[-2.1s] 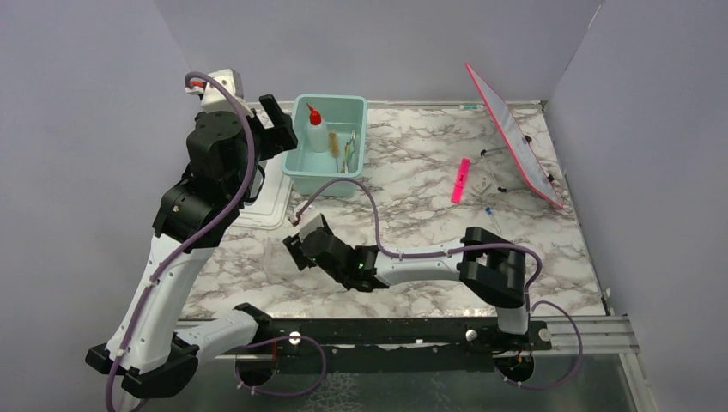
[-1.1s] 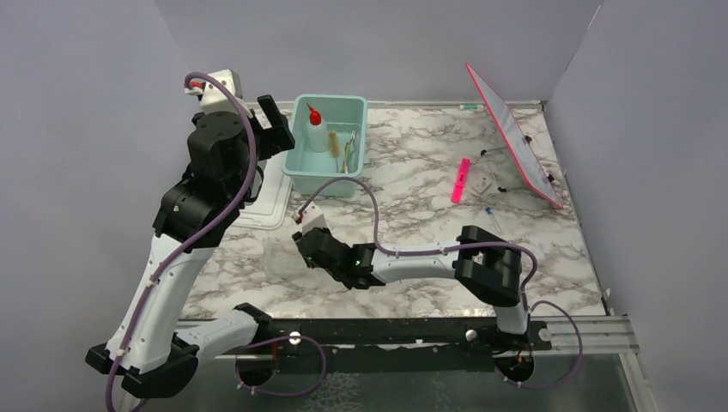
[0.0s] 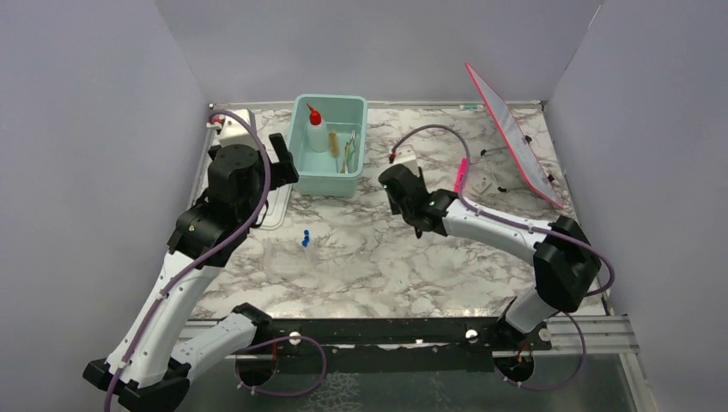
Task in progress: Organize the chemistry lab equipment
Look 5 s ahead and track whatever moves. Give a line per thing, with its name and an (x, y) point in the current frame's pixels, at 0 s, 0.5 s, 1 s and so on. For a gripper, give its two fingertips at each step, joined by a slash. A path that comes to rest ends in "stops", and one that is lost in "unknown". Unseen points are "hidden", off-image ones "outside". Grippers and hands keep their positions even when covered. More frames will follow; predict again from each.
blue-capped test tube: hidden (493, 219) (493, 219) hidden hidden hidden hidden hidden (369, 225) stops
robot's left gripper: (254, 160)/(290, 153) (272, 192)/(304, 186) (270, 184)/(303, 180) (268, 180)/(301, 177) (268, 180)/(301, 177) (268, 181)/(301, 177) (284, 222)/(301, 218) (297, 247)/(305, 245) (296, 239)/(304, 238) (298, 243)/(305, 242) (300, 247)/(308, 245)
robot's right gripper: (399, 197)/(414, 193) (467, 211)/(478, 206) (485, 211)/(495, 206) (484, 213)/(488, 211) (467, 213)/(471, 212) (462, 213)/(464, 213) (406, 203)/(408, 202) (359, 206)/(361, 204) stops

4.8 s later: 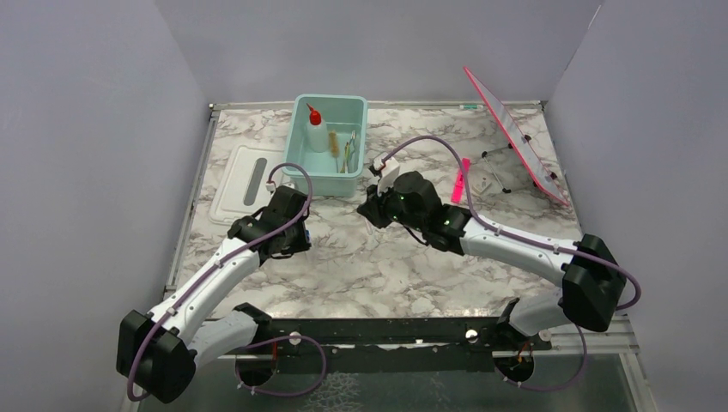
blue-capped test tube: (371, 229) (369, 230) hidden hidden hidden hidden hidden (330, 196) hidden hidden hidden
robot's left gripper: (302, 245)/(307, 244) (294, 225)/(308, 222) (316, 201)/(336, 202) (333, 196)/(338, 199) (333, 195)/(336, 199) (333, 194)/(337, 198) (333, 196)/(336, 200) (305, 185)/(332, 204) (250, 152)/(288, 161) (209, 130)/(251, 124) (207, 133)/(250, 127)
robot's right gripper: (360, 207)/(362, 206) (356, 207)/(358, 206) (334, 188)/(336, 186) (328, 181)/(329, 180) (319, 175)/(330, 169) (324, 191)/(334, 187) (327, 185)/(332, 183) (330, 183)/(333, 181) (323, 215)/(325, 213) (297, 251)/(298, 249) (297, 252)/(299, 249)

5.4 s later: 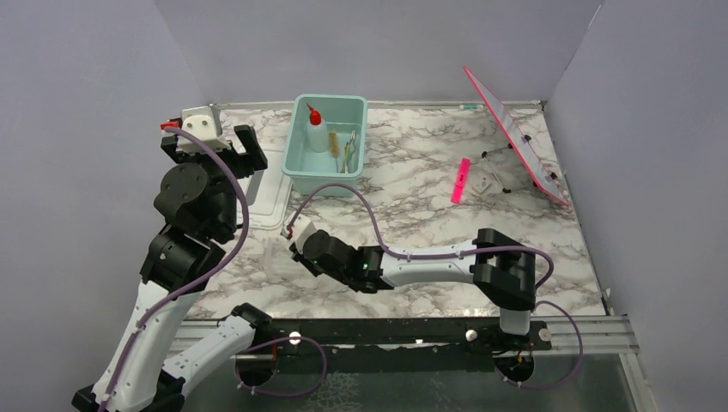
white bin lid: (253, 187) (253, 187) (253, 187) (253, 187) (253, 187) (253, 187) (252, 187) (249, 187) (247, 187) (245, 188) (238, 191)
robot's left gripper: (211, 133)/(253, 127) (212, 134)/(254, 128) (213, 134)/(255, 129) (214, 135)/(256, 130) (227, 142)/(266, 136) (269, 191)/(287, 189) (273, 208)/(290, 202) (276, 193)/(284, 191) (271, 192)/(277, 190) (270, 185)/(277, 184) (267, 184)/(269, 184)
robot's right gripper: (300, 252)/(301, 250) (303, 255)/(305, 253) (303, 255)/(305, 253) (302, 259)/(310, 251) (301, 250)/(314, 238) (333, 220)/(344, 215) (354, 207)/(364, 203) (369, 195)/(379, 191) stops

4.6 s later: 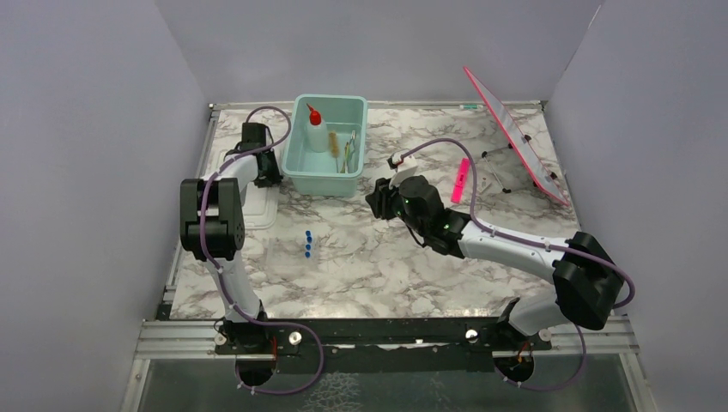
white bin lid: (245, 188) (237, 191) (226, 162) (257, 125) (316, 114) (327, 120) (324, 130) stops
robot's left gripper: (272, 185)/(276, 184) (266, 184)/(268, 184) (258, 158)/(260, 158) (273, 118)/(276, 117) (349, 112)/(351, 112) (361, 129)/(363, 129) (362, 128)/(365, 129) (358, 115)/(374, 116) (292, 121)/(314, 119) (273, 153)/(292, 148) (277, 153)/(290, 149)
robot's right gripper: (368, 196)/(377, 192) (366, 192)/(375, 189) (368, 193)/(377, 190) (382, 171)/(393, 170) (408, 182)/(419, 184) (411, 188)/(422, 190) (411, 188)/(421, 190) (400, 184)/(412, 185) (355, 158)/(373, 158) stops

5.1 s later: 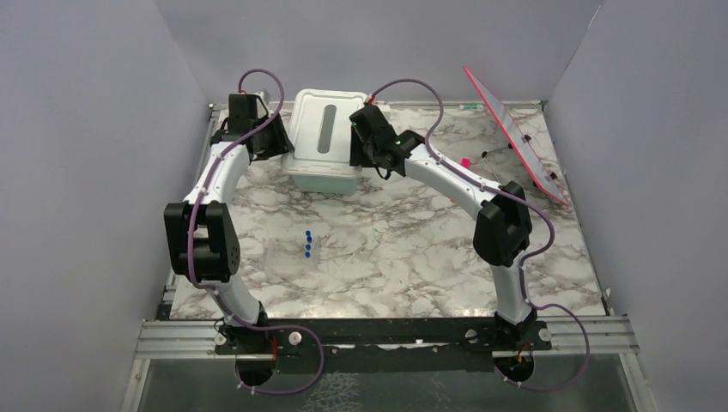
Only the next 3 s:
robot's left gripper: (279, 151)/(291, 148) (283, 145)/(292, 143) (284, 144)/(291, 142) (248, 129)/(280, 119) (247, 152)/(284, 146) (208, 174)/(250, 163) unknown
robot's right gripper: (355, 159)/(371, 159) (355, 155)/(370, 155) (355, 155)/(363, 155) (368, 138)/(388, 137) (440, 156)/(464, 153) (488, 171)/(521, 168) unknown

